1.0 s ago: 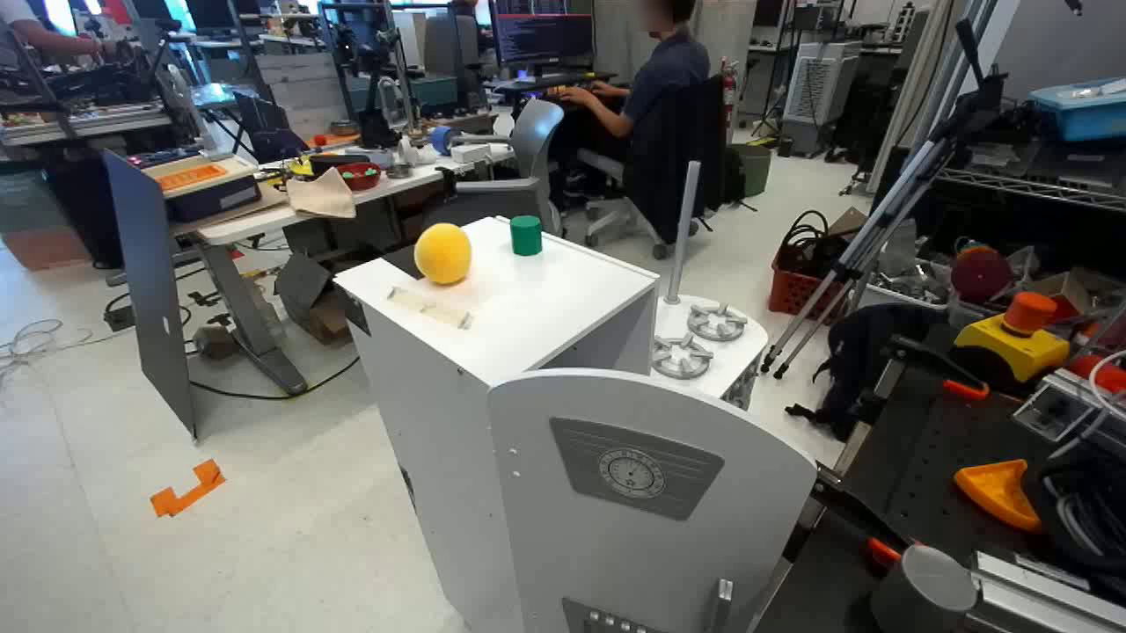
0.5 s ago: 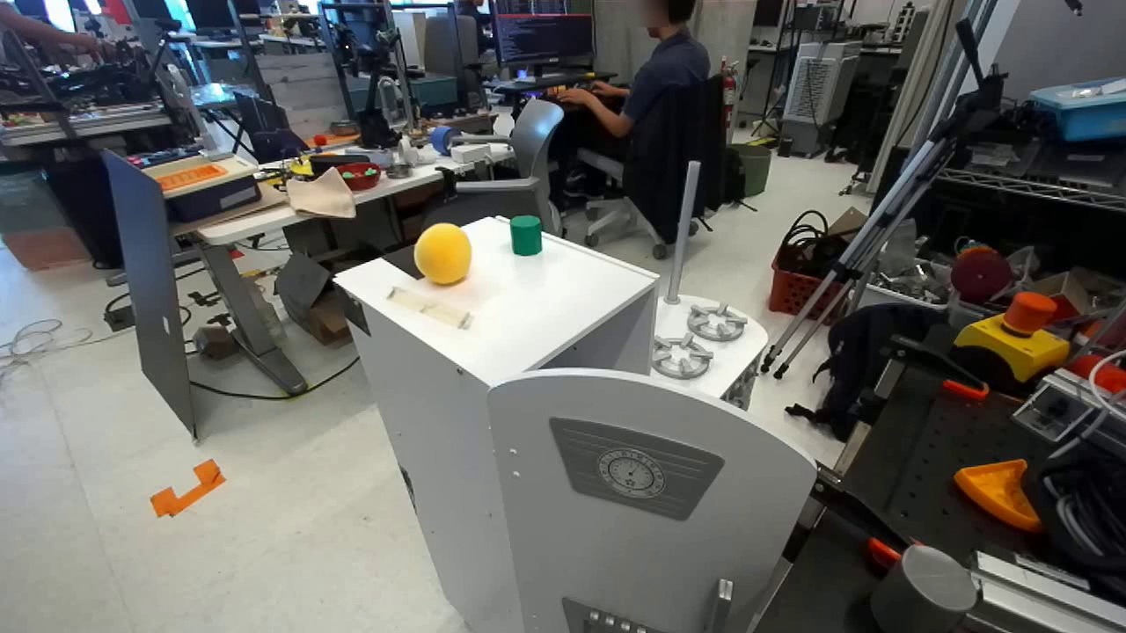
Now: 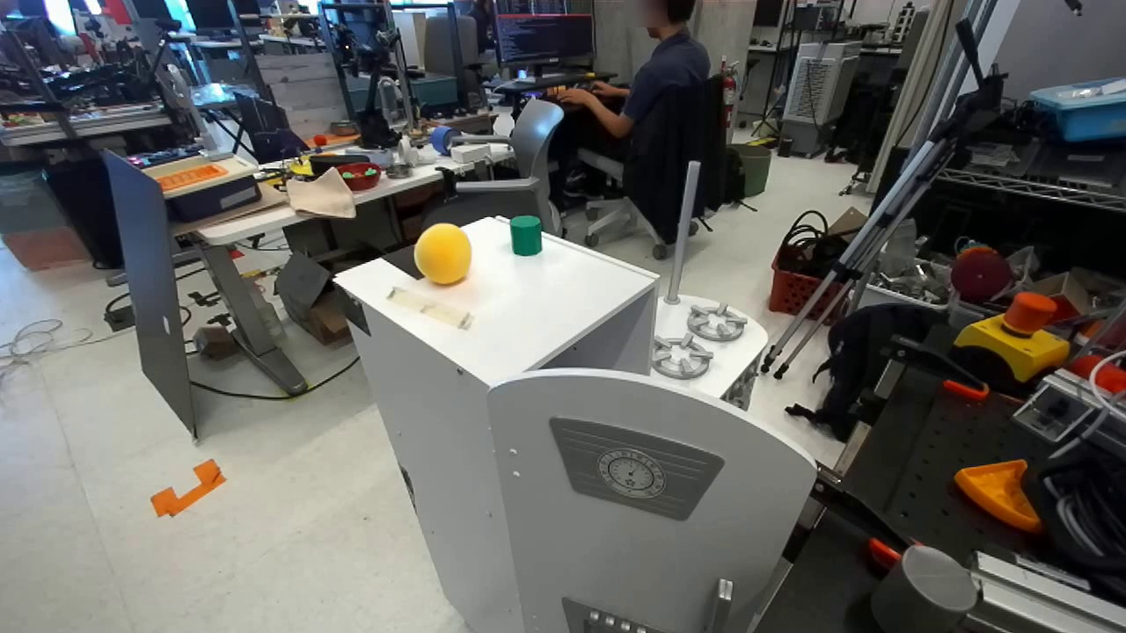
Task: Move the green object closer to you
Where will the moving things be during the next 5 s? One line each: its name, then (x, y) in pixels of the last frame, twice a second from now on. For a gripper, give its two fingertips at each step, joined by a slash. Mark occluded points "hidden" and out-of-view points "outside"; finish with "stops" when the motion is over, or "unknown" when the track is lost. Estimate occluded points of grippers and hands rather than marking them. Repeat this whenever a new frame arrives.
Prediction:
gripper: outside outside (652, 28)/(565, 9) (599, 109)/(522, 98) (583, 166)/(512, 159) (568, 210)/(500, 206) (567, 228)/(501, 226) (571, 232)/(508, 231) (564, 238)/(528, 239) (558, 235)/(528, 235) (545, 240)/(513, 242)

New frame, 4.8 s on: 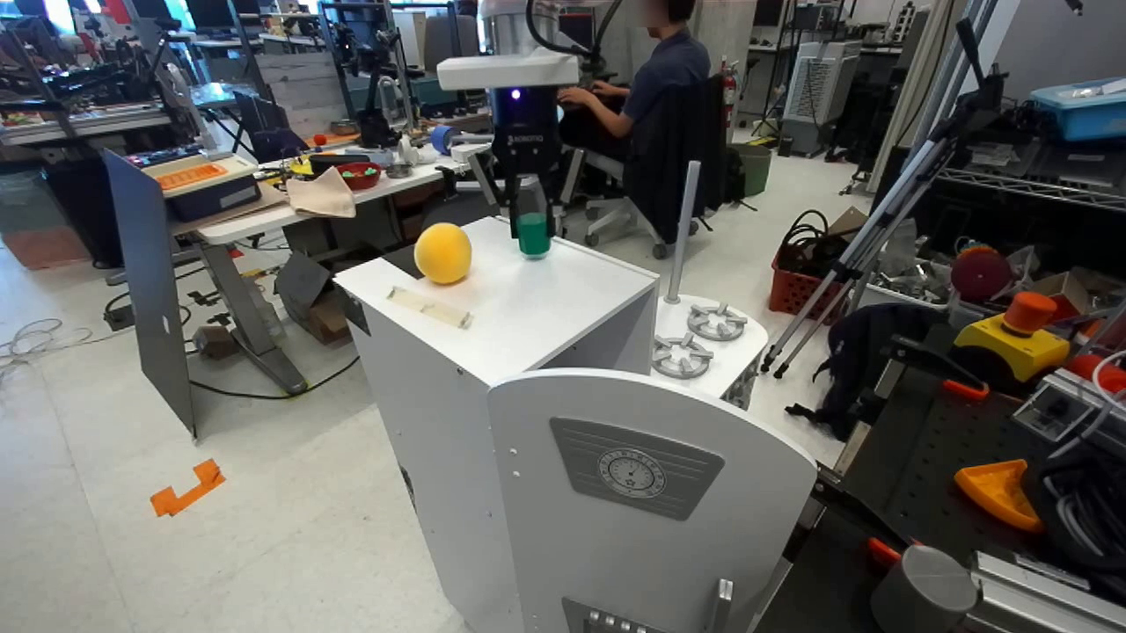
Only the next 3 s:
green cylinder: (533, 234) (526, 246) (541, 258) (552, 273) (549, 280) stops
gripper: (551, 237)/(520, 238) (540, 246)/(507, 251) (564, 255)/(530, 264) (574, 272)/(540, 284) (568, 275)/(533, 287) (591, 269)/(520, 297) (574, 234)/(501, 257)

